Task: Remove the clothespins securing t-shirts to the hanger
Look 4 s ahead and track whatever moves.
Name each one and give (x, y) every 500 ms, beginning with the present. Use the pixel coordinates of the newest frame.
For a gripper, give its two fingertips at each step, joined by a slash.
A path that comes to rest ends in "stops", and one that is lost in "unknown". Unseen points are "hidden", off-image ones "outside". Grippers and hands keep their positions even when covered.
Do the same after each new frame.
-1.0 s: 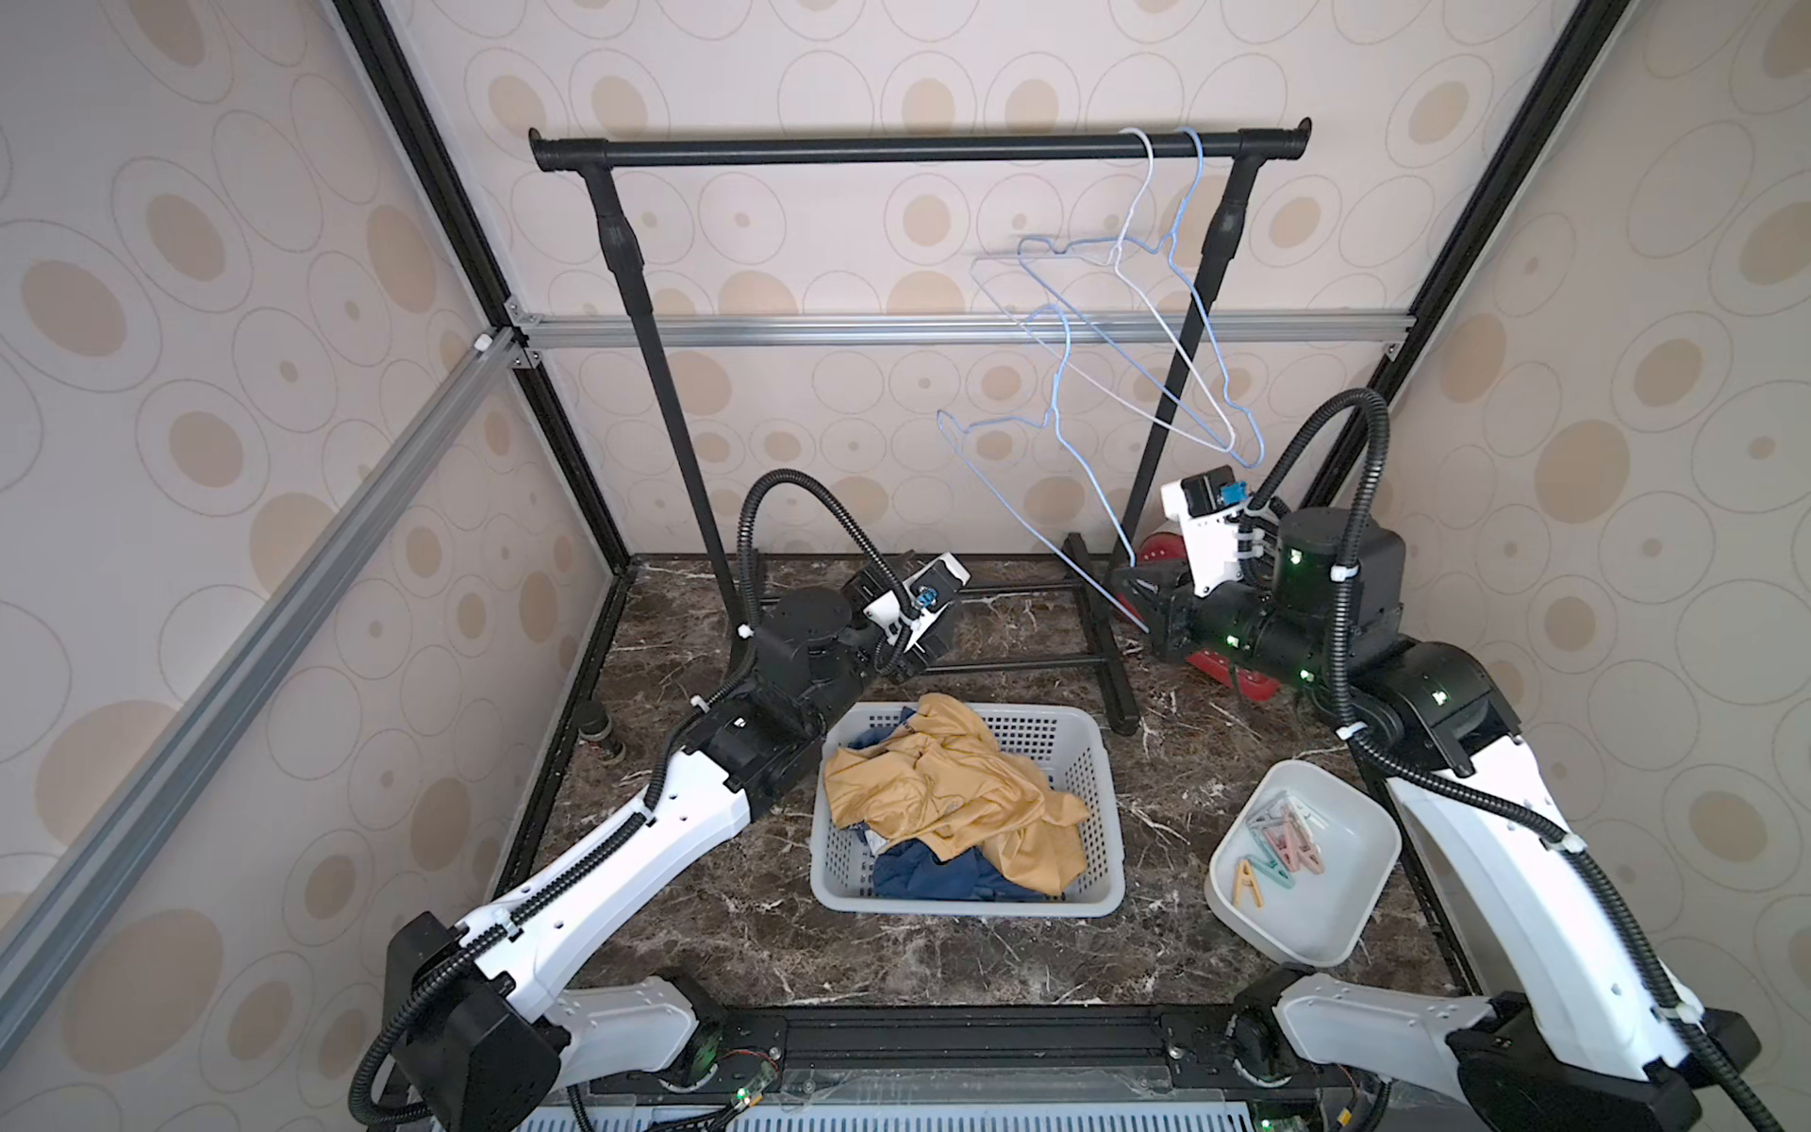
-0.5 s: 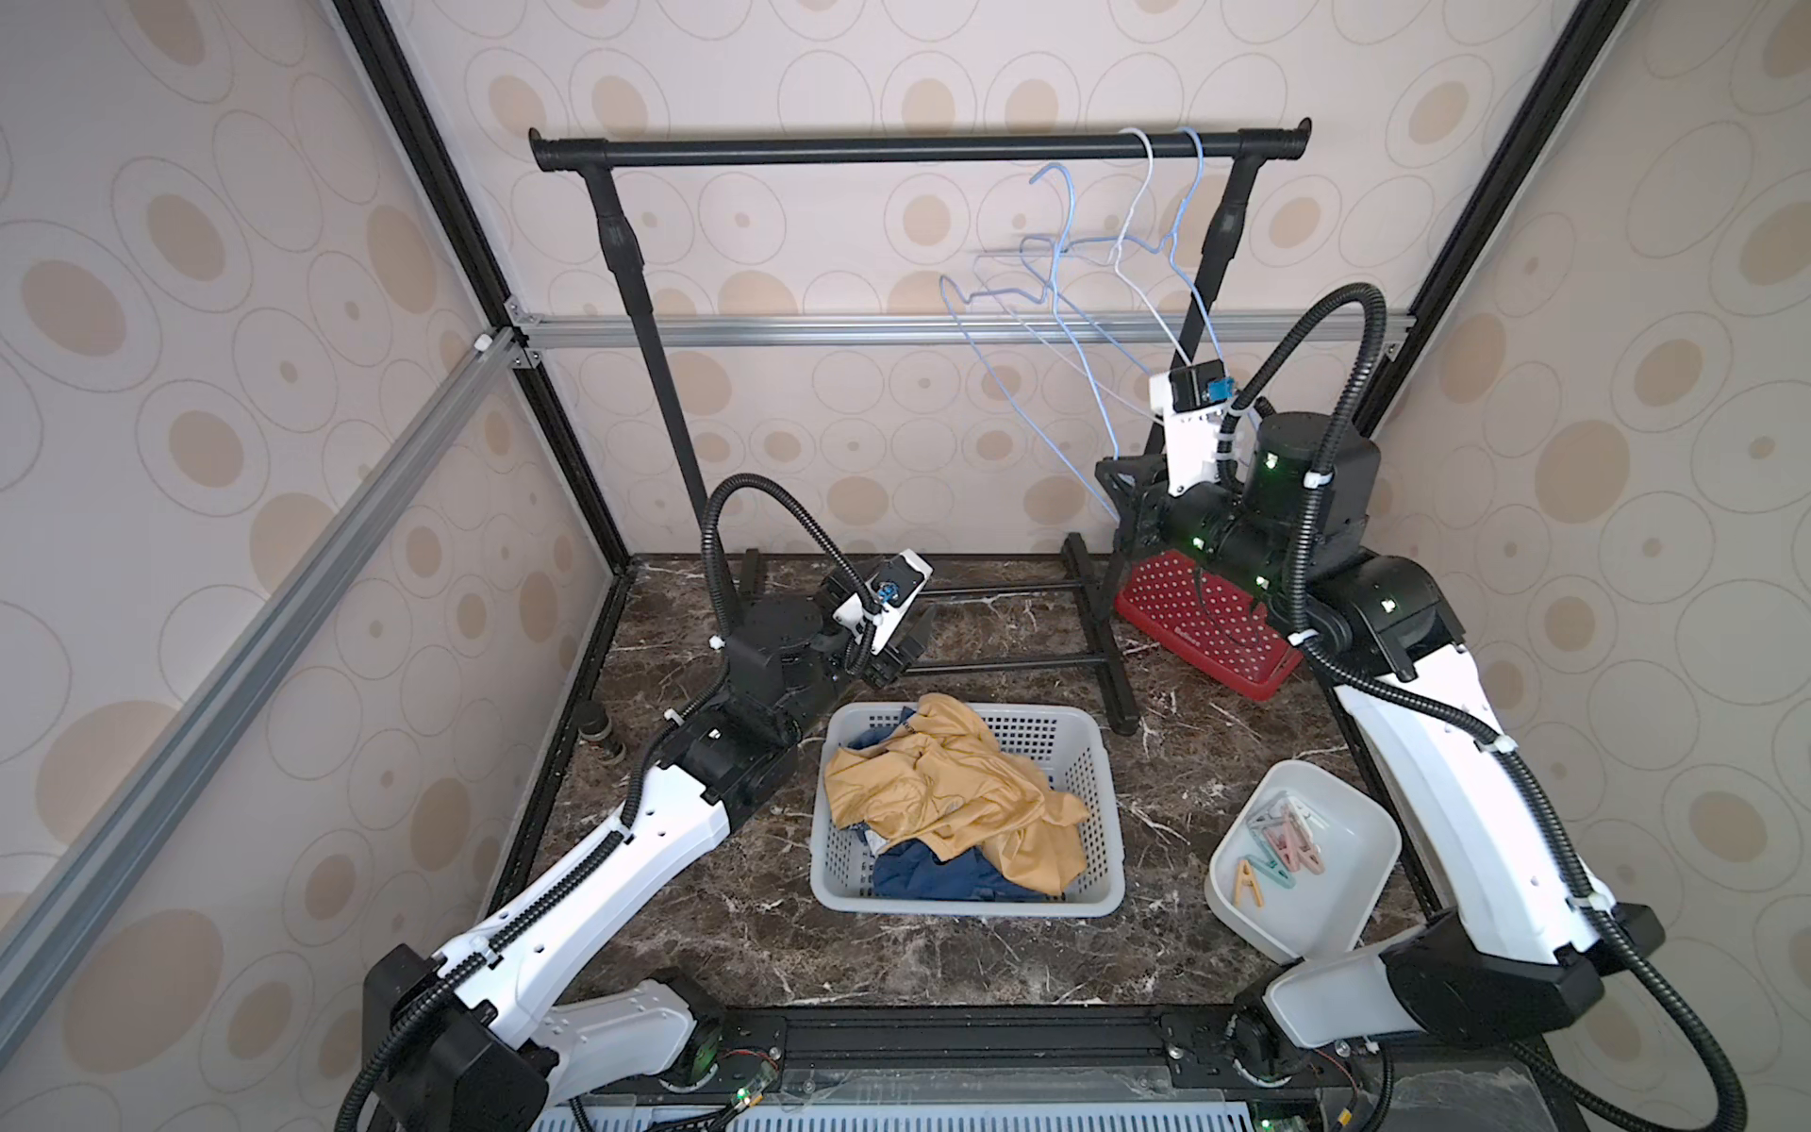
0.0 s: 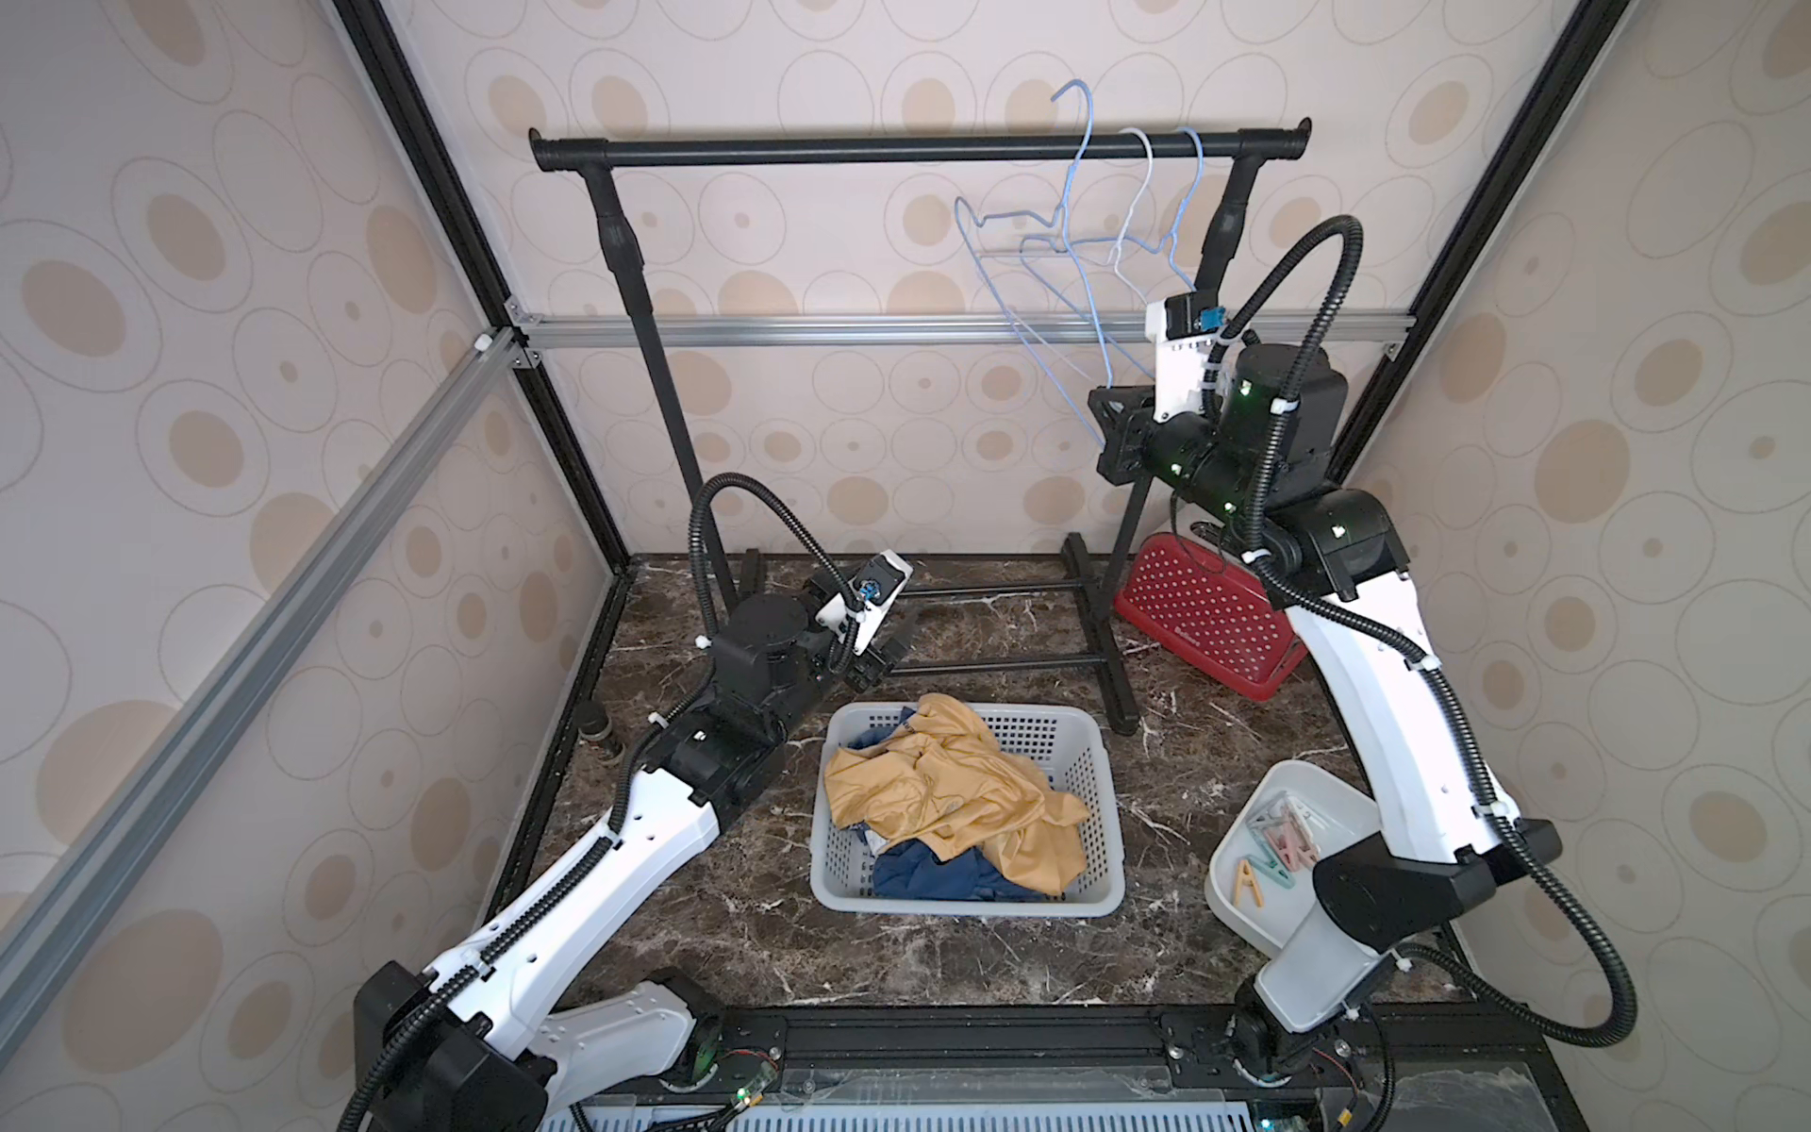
light blue wire hanger: (1044, 272) (1038, 302) (1040, 312) (1045, 326) stops
robot's left gripper: (866, 570)/(915, 608) (859, 568)/(910, 608) (855, 573)/(906, 612) (851, 575)/(904, 614) (764, 594)/(836, 616) (731, 659)/(808, 671) (684, 706)/(758, 703) stops
robot's right gripper: (1095, 397)/(1095, 397) (1079, 409)/(1079, 409) (1068, 422)/(1098, 418) (1110, 456)/(1152, 446) (1135, 565)/(1184, 551) (1112, 674)/(1184, 659) (1167, 703)/(1242, 706) (1168, 707)/(1239, 712) (1156, 718)/(1224, 721)

